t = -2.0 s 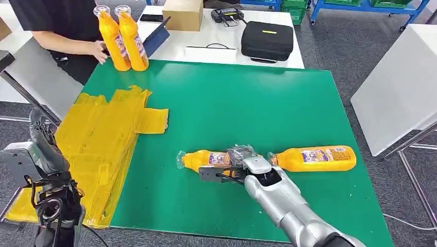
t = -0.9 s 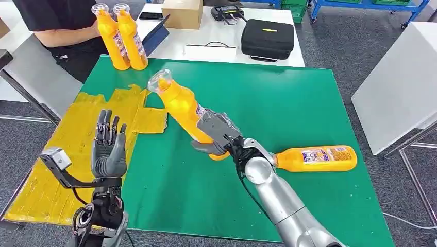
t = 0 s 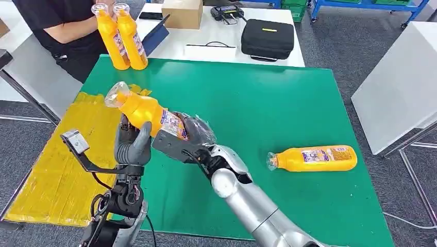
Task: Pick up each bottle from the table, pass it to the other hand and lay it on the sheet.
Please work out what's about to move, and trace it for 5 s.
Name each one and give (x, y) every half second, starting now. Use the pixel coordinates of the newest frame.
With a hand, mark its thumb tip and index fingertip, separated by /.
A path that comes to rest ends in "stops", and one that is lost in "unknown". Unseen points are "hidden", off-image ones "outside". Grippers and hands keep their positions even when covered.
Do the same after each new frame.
orange juice bottle: (151, 119) (143, 120) (143, 120) (129, 125) (132, 126) (135, 126) (105, 127) (70, 137) (67, 151) (86, 160) (112, 167)
left robot hand: (148, 123)/(127, 101) (145, 121)/(129, 93) (145, 121)/(130, 93) (151, 123)/(136, 98) (153, 124)/(140, 102) (156, 125)/(143, 106) (127, 124)/(105, 103) (87, 139)/(73, 112) (84, 158)/(82, 126) (102, 169)/(105, 139) (123, 177)/(131, 150)
right robot hand: (164, 146)/(172, 113) (160, 145)/(166, 109) (160, 145)/(166, 110) (152, 151)/(155, 113) (154, 154)/(159, 111) (156, 157)/(164, 108) (182, 155)/(190, 106) (218, 147)/(224, 102) (234, 143)/(237, 100) stops
human hand on the left: (108, 8)/(115, 14) (109, 4)/(117, 8) (101, 0)/(109, 3) outside outside outside outside (104, 1)/(112, 5) (97, 1)/(103, 6) (89, 7)/(96, 14) (83, 17)/(93, 25)

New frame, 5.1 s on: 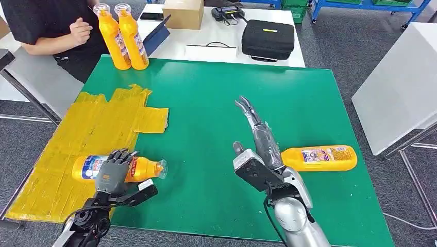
orange juice bottle: (117, 169) (120, 167) (118, 158) (113, 145) (86, 62) (92, 39) stops
left robot hand: (127, 179)/(136, 152) (124, 174)/(127, 140) (94, 170)/(87, 131) (45, 166)/(28, 123) (38, 172)/(22, 130) (34, 173)/(20, 133) (29, 173)/(18, 134) (25, 171)/(17, 132) (26, 167)/(22, 129) (29, 166)/(26, 128) (30, 166)/(26, 129)
right robot hand: (236, 143)/(236, 102) (239, 152)/(251, 108) (261, 162)/(281, 119) (295, 172)/(320, 131) (313, 174)/(336, 135) (330, 177)/(353, 141) (343, 175)/(365, 142) (349, 171)/(369, 139) (345, 173)/(363, 143) (335, 173)/(352, 144) (330, 172)/(347, 142)
human hand on the left: (81, 19)/(92, 27) (92, 88)/(94, 98) (97, 121)/(90, 134) (98, 128)/(83, 145) (82, 76)/(87, 89) (93, 63)/(94, 74) (95, 67)/(91, 79) stops

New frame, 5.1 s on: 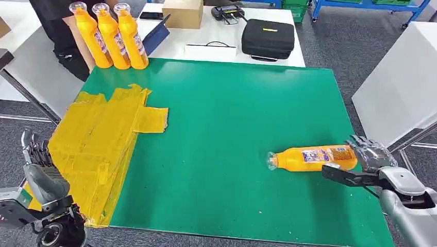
orange juice bottle: (314, 159) (314, 159) (312, 163) (311, 165) (295, 156) (267, 134) (240, 111) (223, 108) (177, 107) (149, 110) (144, 115)
left robot hand: (31, 166)/(27, 130) (36, 160)/(34, 125) (41, 155)/(40, 123) (42, 153)/(42, 121) (51, 152)/(55, 124) (90, 152)/(89, 123) (148, 155)/(129, 115) (164, 151)/(138, 108) (169, 130)/(140, 103) (169, 118)/(139, 101) (167, 120)/(140, 98)
right robot hand: (330, 172)/(346, 141) (321, 172)/(334, 141) (314, 175)/(321, 148) (312, 177)/(318, 152) (302, 174)/(305, 147) (273, 162)/(279, 132) (238, 145)/(253, 115) (223, 143)/(238, 111) (185, 145)/(196, 110) (164, 148)/(172, 112) (163, 151)/(169, 115)

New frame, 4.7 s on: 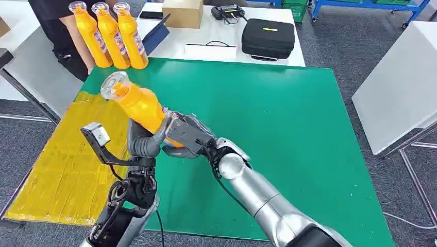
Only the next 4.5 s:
orange juice bottle: (147, 112) (141, 117) (139, 117) (137, 117) (130, 121) (105, 145) (87, 163) (96, 163) (104, 164) (109, 164)
left robot hand: (169, 119)/(139, 100) (166, 121)/(141, 96) (165, 121)/(143, 98) (164, 120)/(145, 100) (157, 125)/(142, 105) (126, 151)/(120, 125) (101, 173)/(101, 141) (102, 172)/(97, 141) (103, 172)/(94, 141) (104, 172)/(92, 141)
right robot hand: (163, 149)/(171, 113) (163, 153)/(169, 116) (161, 154)/(168, 115) (160, 156)/(168, 114) (163, 156)/(169, 113) (181, 150)/(179, 114) (198, 146)/(189, 115) (209, 145)/(199, 114) (220, 144)/(210, 113) (227, 144)/(216, 112)

